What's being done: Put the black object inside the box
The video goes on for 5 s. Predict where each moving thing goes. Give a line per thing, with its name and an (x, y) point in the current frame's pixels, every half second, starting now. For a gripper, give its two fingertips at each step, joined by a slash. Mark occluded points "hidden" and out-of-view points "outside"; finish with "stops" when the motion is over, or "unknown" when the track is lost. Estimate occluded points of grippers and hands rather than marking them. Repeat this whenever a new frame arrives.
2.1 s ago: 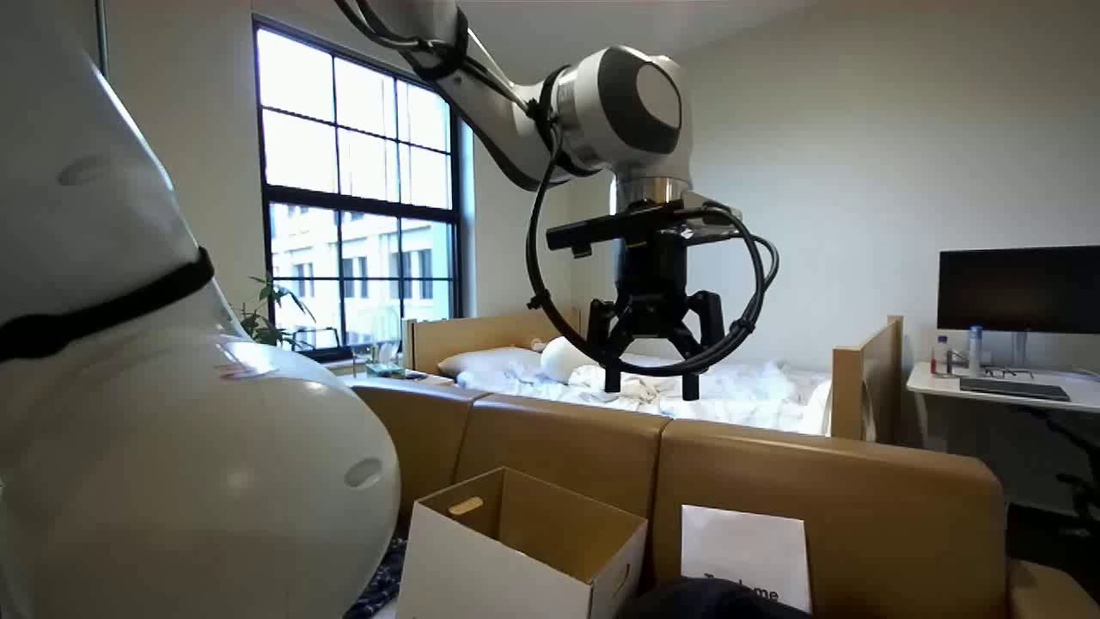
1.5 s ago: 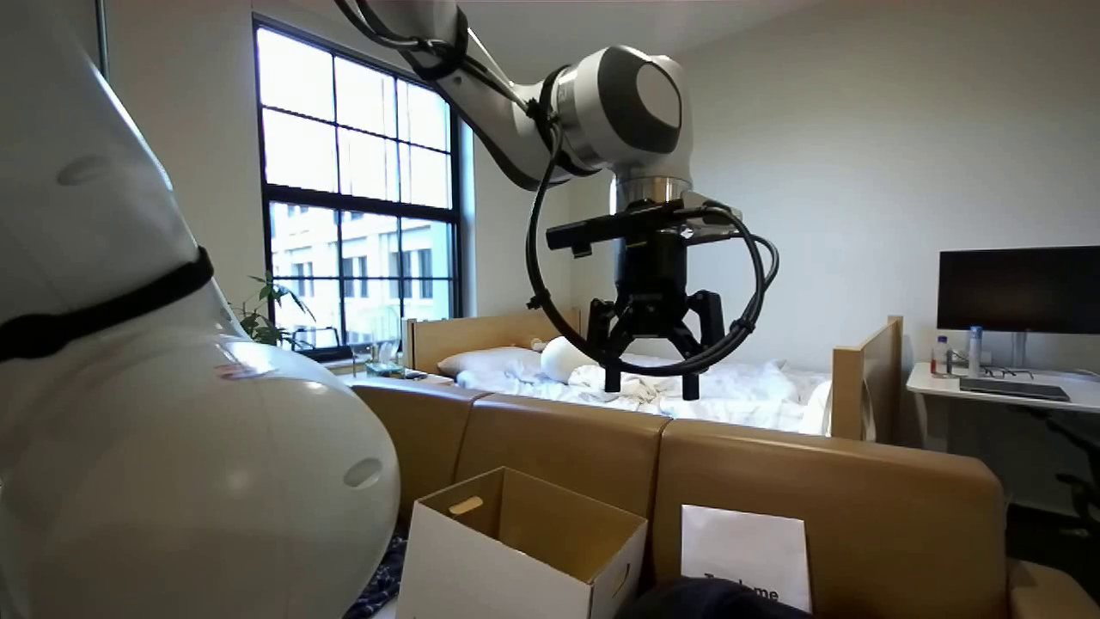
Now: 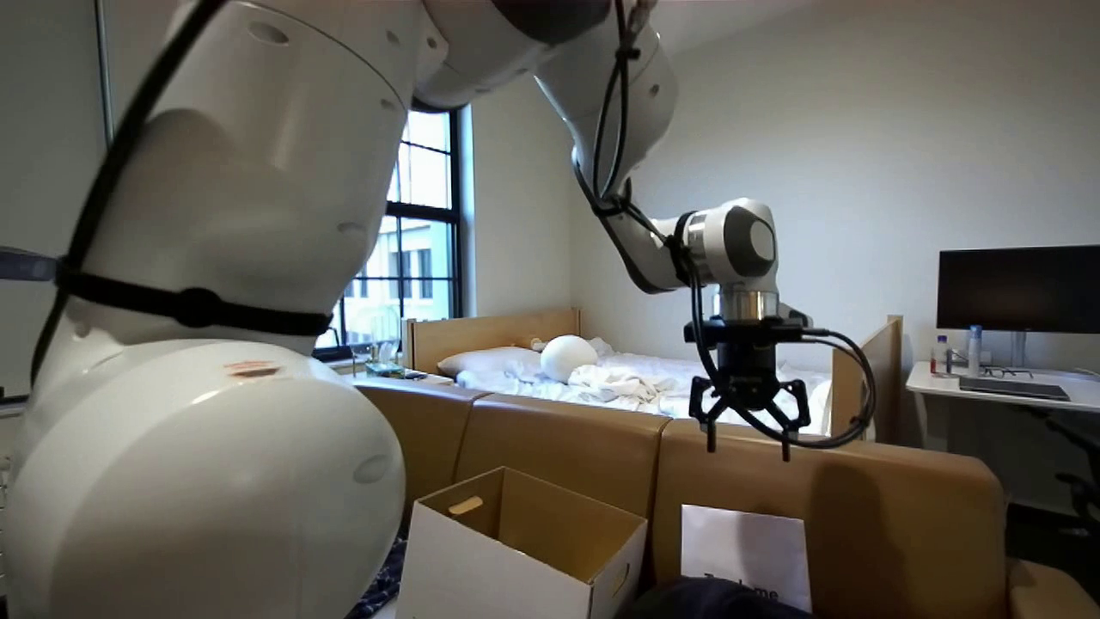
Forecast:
black hoodie: (708, 609) (708, 609) (708, 609) (708, 609) (708, 609) (708, 609) (708, 609) (708, 609) (703, 589) (698, 569) (687, 545)
gripper: (783, 459)/(715, 452) (797, 486)/(730, 478) (789, 503)/(726, 494) (787, 569)/(728, 556) (750, 598)/(697, 579) (743, 612)/(692, 593) (731, 617)/(702, 606) (716, 615)/(712, 613) (703, 551)/(699, 550) (685, 454)/(681, 453) (658, 385)/(655, 385)

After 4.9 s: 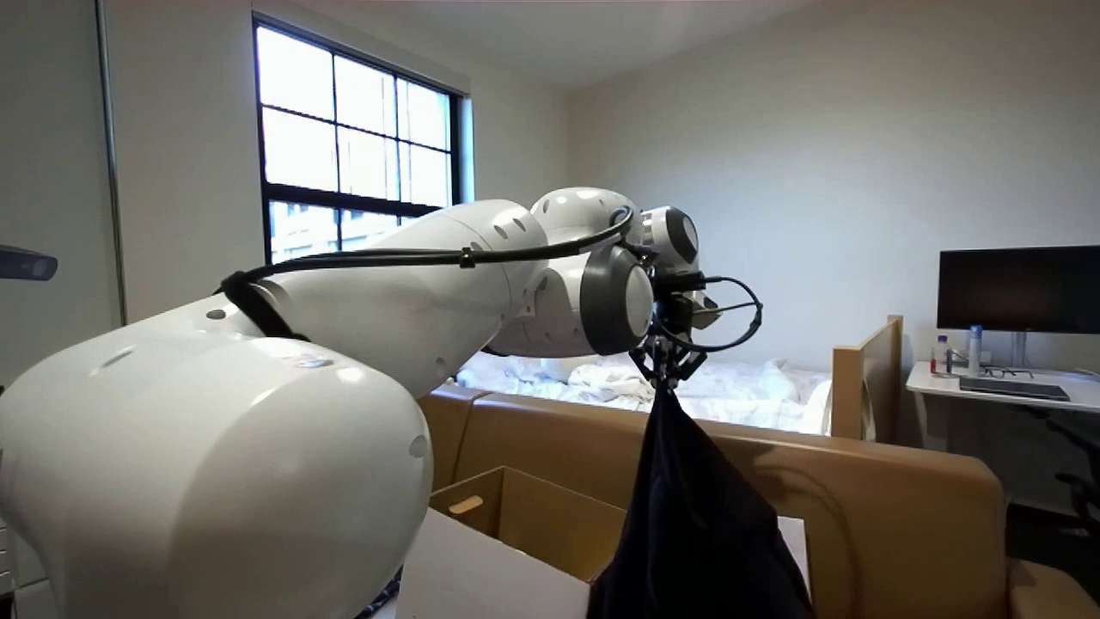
black hoodie: (694, 554) (669, 521) (647, 503) (625, 485) (590, 443) (583, 417) (564, 390) (546, 396) (543, 420) (572, 480) (565, 511)
gripper: (665, 403)/(662, 403) (640, 334)/(637, 335) (602, 284)/(600, 285) (607, 299)/(604, 300) (560, 228)/(557, 230) (561, 209)/(560, 210) (538, 210)/(536, 211) (486, 203)/(485, 204) (536, 220)/(535, 221) (562, 318)/(560, 318) (549, 407)/(547, 408)

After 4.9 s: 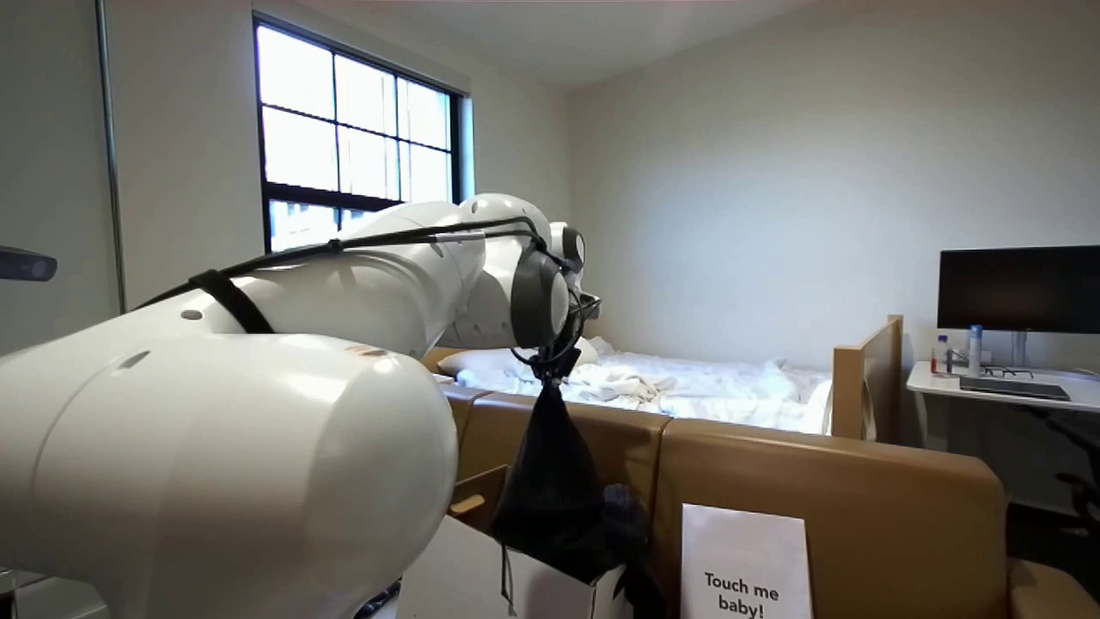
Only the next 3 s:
gripper: (552, 400)/(550, 400) (529, 418)/(525, 419) (556, 375)/(536, 381) (603, 314)/(571, 326) (623, 245)/(586, 260) (649, 204)/(610, 219) (659, 211)/(618, 220)

